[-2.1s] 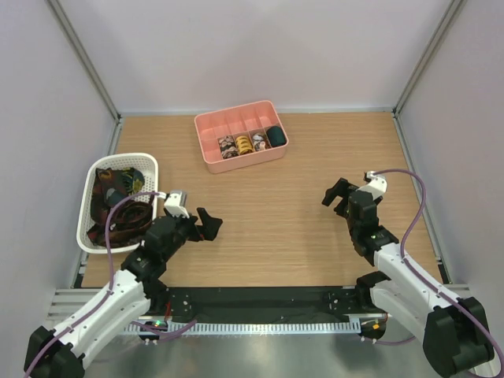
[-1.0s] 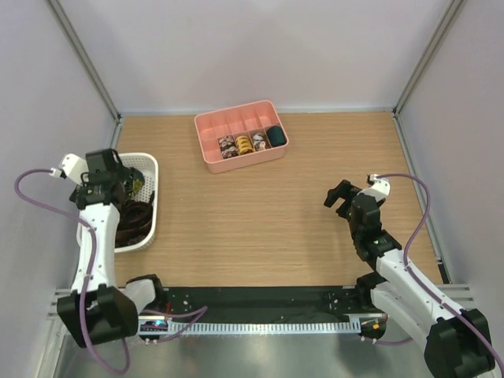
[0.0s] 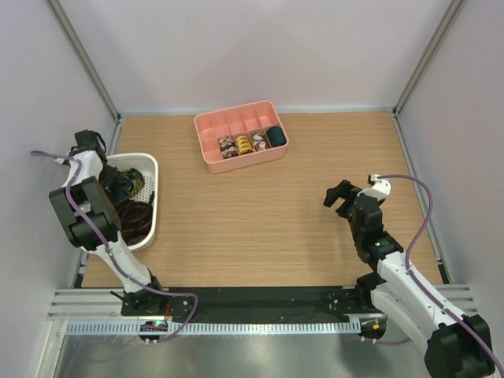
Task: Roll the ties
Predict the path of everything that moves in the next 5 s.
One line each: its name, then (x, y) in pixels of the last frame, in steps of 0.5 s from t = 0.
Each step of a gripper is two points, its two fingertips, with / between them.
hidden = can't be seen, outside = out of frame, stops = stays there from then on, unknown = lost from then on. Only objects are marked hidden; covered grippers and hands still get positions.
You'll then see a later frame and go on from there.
dark red patterned tie: (113, 201) (117, 186) (142, 165) (189, 143) (276, 172) (267, 190) (253, 207) (244, 218) (244, 218) (244, 215) (233, 182)
robot's left gripper: (111, 188)/(111, 187) (105, 155)/(106, 155) (156, 118)/(157, 117) (233, 77)/(233, 77) (315, 135)/(341, 131) (200, 149)/(232, 143) (137, 201)/(157, 179) (110, 202)/(129, 175) (110, 199)/(129, 172) (120, 190)/(141, 165) (170, 161)/(198, 148)
robot's right gripper: (329, 190)/(352, 199) (327, 190)/(351, 199) (325, 191)/(348, 199) (321, 191)/(344, 198) (336, 187)/(360, 197) (307, 198)/(326, 198) (221, 203)/(236, 188) (176, 217)/(190, 200) (168, 214)/(178, 202) (187, 182)/(187, 182) (254, 133)/(254, 133)

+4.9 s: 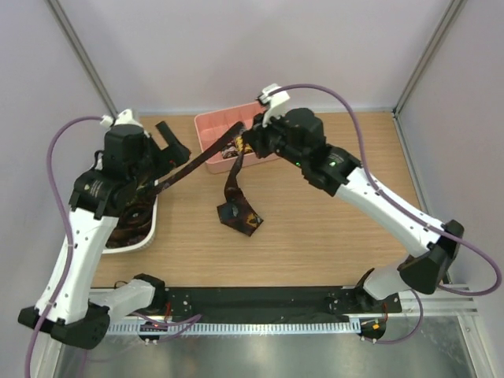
dark red patterned tie: (230, 183) (268, 159) (324, 128) (359, 140) (334, 152) (313, 161) (314, 161) (314, 162) (313, 168) (301, 167) (269, 139)
robot's left gripper: (161, 165)/(188, 150) (239, 125)/(273, 129) (263, 101)/(298, 111) (292, 104)/(324, 120) (303, 113)/(333, 138) (298, 110)/(322, 126) (287, 98)/(317, 116) (297, 95)/(326, 113) (319, 101)/(320, 102) (317, 89)/(317, 89) (264, 52)/(265, 52)
robot's right gripper: (243, 135)/(243, 135) (306, 109)/(306, 109) (386, 56)/(386, 56) (371, 63)/(371, 63) (345, 77)/(345, 77) (336, 84)/(336, 84) (335, 86)/(335, 86) (334, 87)/(334, 87) (325, 96)/(325, 96) (313, 144)/(339, 130) (294, 174)/(313, 146)

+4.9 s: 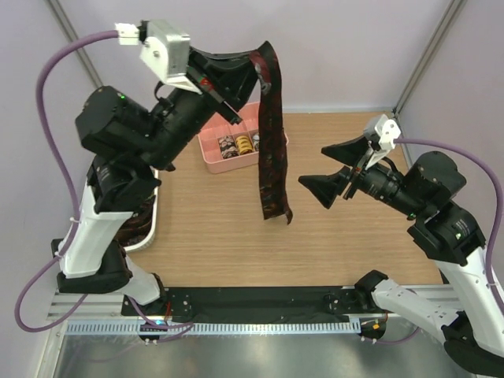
dark red patterned tie: (272, 135) (243, 164) (267, 158) (257, 158) (261, 159) (271, 158) (278, 178) (283, 211) (288, 207) (291, 192) (273, 182)
robot's left gripper: (269, 53)/(270, 53) (261, 64)/(261, 64) (260, 75)/(260, 76) (263, 80)/(263, 80) (266, 75)/(266, 75) (267, 72)/(268, 72) (282, 113)/(282, 114) (295, 190)/(295, 190) (295, 171)/(295, 171) (283, 102)/(284, 102) (267, 77)/(267, 77)
robot's right gripper: (299, 174)/(319, 148) (272, 175)/(283, 149) (267, 188)/(273, 159) (274, 161)/(275, 158) (265, 176)/(266, 172) (275, 175)/(275, 175) (300, 111)/(301, 111) (338, 62)/(339, 61) (341, 86)/(341, 86) (340, 122)/(340, 121) (313, 169)/(329, 148)

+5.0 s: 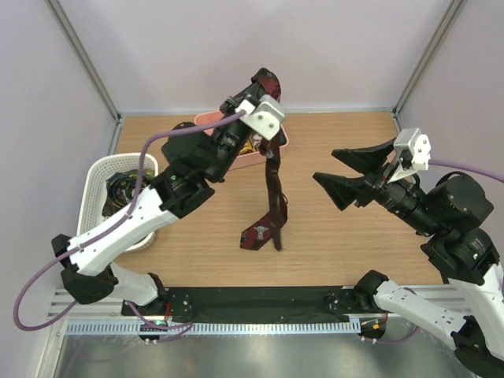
dark red patterned tie: (271, 181) (256, 168) (264, 184) (265, 184) (262, 189) (267, 187) (267, 189) (265, 178) (255, 159) (255, 154) (262, 159)
robot's left gripper: (266, 75)/(266, 76) (261, 90)/(262, 91) (268, 98)/(268, 98) (270, 101)/(270, 101) (273, 104)/(273, 105) (277, 104)/(277, 105) (282, 113)/(282, 114) (280, 96)/(281, 96) (278, 73)/(279, 73) (264, 65)/(264, 66) (267, 77)/(267, 77)
robot's right gripper: (313, 170)/(330, 149) (282, 170)/(294, 149) (274, 178)/(279, 155) (277, 157)/(281, 141) (252, 153)/(256, 137) (274, 164)/(283, 135) (257, 154)/(265, 130) (247, 164)/(249, 152) (230, 205)/(232, 199) (249, 224)/(255, 206) (264, 188)/(265, 185)

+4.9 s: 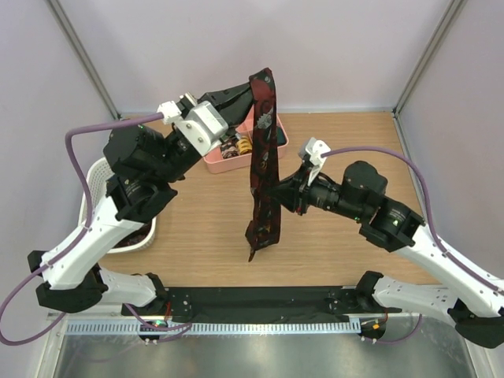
dark red patterned tie: (264, 161) (251, 142) (245, 143) (255, 149) (254, 150) (252, 142) (257, 153) (272, 151) (283, 163) (281, 209) (271, 213)
robot's left gripper: (268, 77)/(268, 77) (253, 63)/(254, 63) (243, 53)/(243, 53) (260, 66)/(260, 66) (257, 65)/(258, 65) (249, 51)/(249, 51) (241, 45)/(241, 46) (224, 78)/(224, 78) (191, 125)/(192, 125) (182, 153)/(182, 153) (189, 175)/(189, 175)
robot's right gripper: (266, 190)/(268, 187) (256, 189)/(257, 186) (249, 203)/(252, 197) (261, 230)/(265, 202) (246, 229)/(250, 199) (235, 219)/(236, 209) (241, 212)/(241, 211) (276, 199)/(277, 199) (284, 172)/(284, 172) (273, 219)/(274, 219) (266, 214)/(286, 213)

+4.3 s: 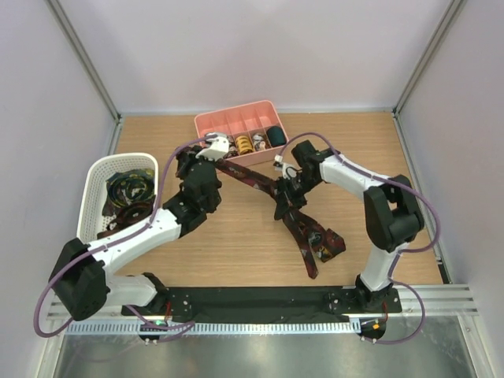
dark red patterned tie: (283, 208) (274, 212) (265, 216) (256, 220) (254, 219) (251, 213) (247, 207) (245, 209) (245, 209) (247, 208) (255, 202)
robot's left gripper: (181, 151)/(181, 152) (190, 173)/(190, 173) (180, 175)/(180, 175) (158, 172)/(159, 172) stops
robot's right gripper: (276, 218)/(276, 218) (263, 217)/(281, 218) (282, 199)/(304, 196) (291, 235)/(316, 231) (302, 234)/(329, 234) (308, 230)/(314, 232) (298, 183)/(305, 182) (283, 199)/(305, 194) (285, 209)/(303, 210) (293, 198)/(297, 199) (322, 177)/(333, 182)

